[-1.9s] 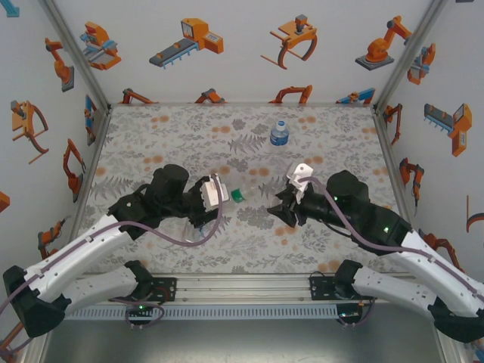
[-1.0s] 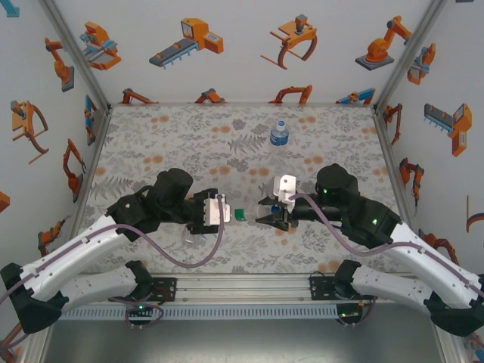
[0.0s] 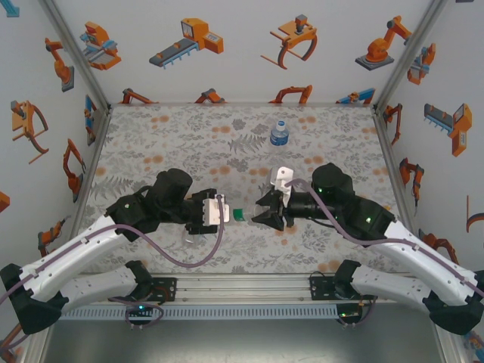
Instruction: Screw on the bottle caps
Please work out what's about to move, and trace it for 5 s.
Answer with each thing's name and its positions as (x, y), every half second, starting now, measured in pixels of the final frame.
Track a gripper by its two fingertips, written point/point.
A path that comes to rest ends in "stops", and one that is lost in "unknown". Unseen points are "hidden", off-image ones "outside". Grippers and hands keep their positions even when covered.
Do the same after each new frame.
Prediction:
clear bottle with green label: (227, 213) (228, 211) (229, 209) (230, 207) (230, 207) (229, 207) (228, 208) (231, 207) (234, 206) stops
white bottle cap: (259, 213) (260, 208) (262, 204) (262, 201) (261, 200) (260, 200) (259, 201) (262, 199) (267, 197) (268, 200) (268, 204)
robot's left gripper: (226, 206)/(226, 224) (225, 204)/(226, 222) (227, 200)/(229, 218) (229, 197)/(231, 216) (228, 197)/(231, 216) (228, 197)/(231, 215) (226, 199)/(229, 217) (229, 198)/(232, 216) (232, 197)/(234, 215) (235, 198)/(237, 217) (234, 203)/(234, 222)
robot's right gripper: (249, 210)/(252, 197) (257, 193)/(264, 196) (263, 185)/(272, 194) (265, 183)/(280, 171) (254, 211)/(258, 188) (251, 205)/(255, 186) (250, 201)/(254, 187) (262, 183)/(269, 186) (270, 177)/(280, 184) (267, 188)/(278, 175) (254, 213)/(257, 193)

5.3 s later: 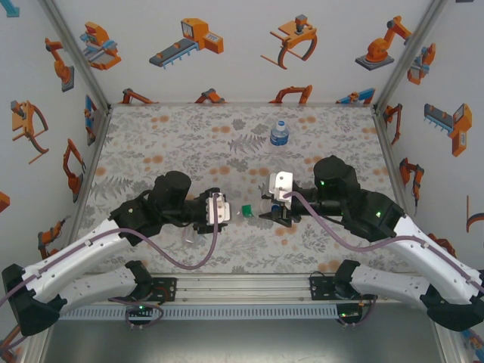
clear bottle with green label: (234, 211) (235, 210) (237, 206) (238, 206) (237, 211) (235, 211) (235, 211) (237, 210) (240, 208) (242, 205) (244, 202)
white bottle cap: (267, 207) (267, 204) (268, 198) (269, 198) (269, 206) (268, 207) (267, 206) (268, 204) (270, 199) (272, 194) (273, 190)
robot's left gripper: (233, 204)/(234, 222) (232, 201)/(233, 219) (234, 199)/(236, 217) (238, 197)/(239, 216) (238, 204)/(238, 222) (234, 203)/(235, 223) (235, 203)/(235, 223) (235, 205)/(235, 223) (240, 202)/(241, 220) (242, 199)/(243, 216) (242, 195)/(245, 213)
robot's right gripper: (255, 212)/(256, 195) (257, 193)/(264, 183) (272, 176)/(278, 181) (270, 186)/(280, 174) (260, 210)/(263, 192) (260, 210)/(262, 193) (259, 210)/(262, 192) (258, 203)/(263, 190) (275, 179)/(281, 185) (279, 168)/(290, 175) (272, 173)/(281, 181)

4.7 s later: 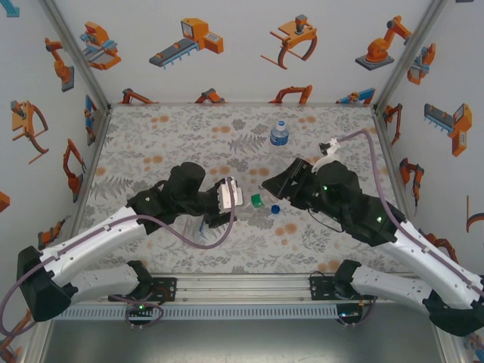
clear bottle with green label: (244, 204) (244, 202) (245, 201) (247, 196) (244, 175) (250, 150) (259, 141) stops
white bottle cap: (273, 192) (273, 189) (272, 186) (267, 179) (255, 155) (255, 129) (261, 122) hidden (261, 122) stops
robot's left gripper: (242, 198)/(244, 215) (242, 195)/(245, 212) (242, 194)/(245, 210) (235, 182)/(243, 213) (205, 176)/(222, 202) (182, 182)/(205, 197) (178, 185)/(203, 198) (178, 187)/(202, 198) (179, 188)/(204, 198) (175, 194)/(201, 201) (178, 205)/(202, 208)
robot's right gripper: (275, 170)/(287, 177) (273, 174)/(280, 181) (272, 174)/(279, 181) (265, 169)/(275, 172) (244, 151)/(252, 144) (243, 127)/(247, 118) (249, 124)/(252, 115) (250, 127)/(254, 115) (252, 120)/(258, 106) (263, 131)/(274, 120) (272, 163)/(284, 155)

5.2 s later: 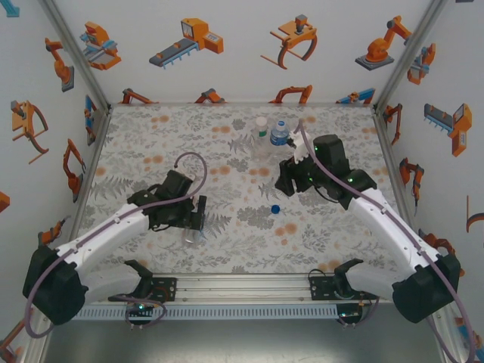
small clear bottle with blue label: (194, 225) (194, 225) (194, 225) (192, 215) (190, 203) (188, 198) (188, 197) stops
blue bottle cap: (275, 209) (275, 209) (275, 209) hidden hidden (275, 209) (275, 211) (266, 223) (261, 230) stops
robot's left gripper: (181, 209)/(203, 212) (189, 216)/(210, 220) (191, 218)/(207, 220) (192, 215)/(205, 217) (187, 193)/(199, 194) (184, 186)/(195, 188) (184, 187)/(196, 189) stops
robot's right gripper: (274, 172)/(286, 165) (274, 180)/(286, 173) (275, 184)/(286, 177) (275, 185)/(287, 179) (271, 203)/(283, 201) (270, 194)/(281, 194) (272, 195)/(280, 195) (259, 206)/(268, 205) (252, 216)/(263, 214) stops

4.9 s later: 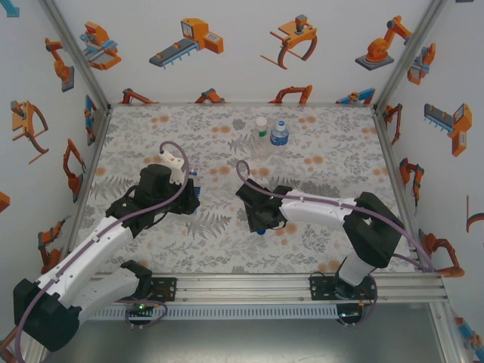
blue bottle cap: (261, 231) hidden hidden hidden hidden (253, 217) stops
robot's right gripper: (252, 217)/(263, 215) (252, 220)/(262, 218) (252, 220)/(258, 219) (257, 217)/(262, 217) (269, 213)/(276, 216) (250, 200)/(259, 200) (247, 202)/(257, 201) (247, 202)/(256, 201) (247, 204)/(256, 203) (247, 205)/(254, 205) (252, 207)/(257, 207)

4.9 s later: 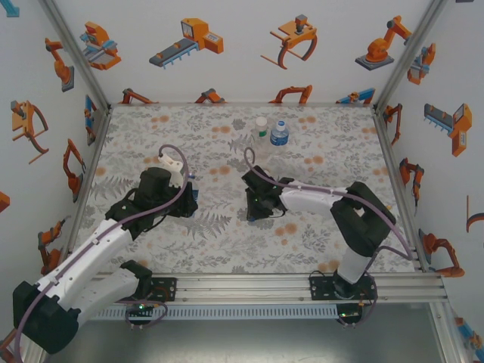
small clear bottle with blue label: (189, 200) (192, 199) (194, 199) (194, 198) (194, 199) (194, 199) (194, 199) (196, 199) (206, 199) (215, 202) (218, 208)
blue bottle cap: (252, 218) (258, 219) (261, 220) (261, 220) (260, 221) (259, 221) (258, 221) (257, 222) hidden (265, 197) (258, 203)
robot's left gripper: (186, 191)/(197, 193) (189, 190)/(200, 192) (191, 190)/(202, 192) (191, 189)/(202, 191) (191, 190)/(202, 192) (191, 190)/(202, 192) (192, 191)/(202, 192) (192, 191)/(203, 193) (198, 190)/(208, 193) (220, 189)/(226, 201) (225, 200)/(226, 215)
robot's right gripper: (248, 206)/(253, 206) (262, 208)/(269, 211) (264, 201)/(274, 202) (252, 204)/(263, 202) (251, 208)/(261, 206) (251, 210)/(260, 208) (250, 210)/(260, 208) (250, 208)/(258, 207) (250, 201)/(259, 199) (254, 192)/(260, 185) (254, 205)/(256, 193)

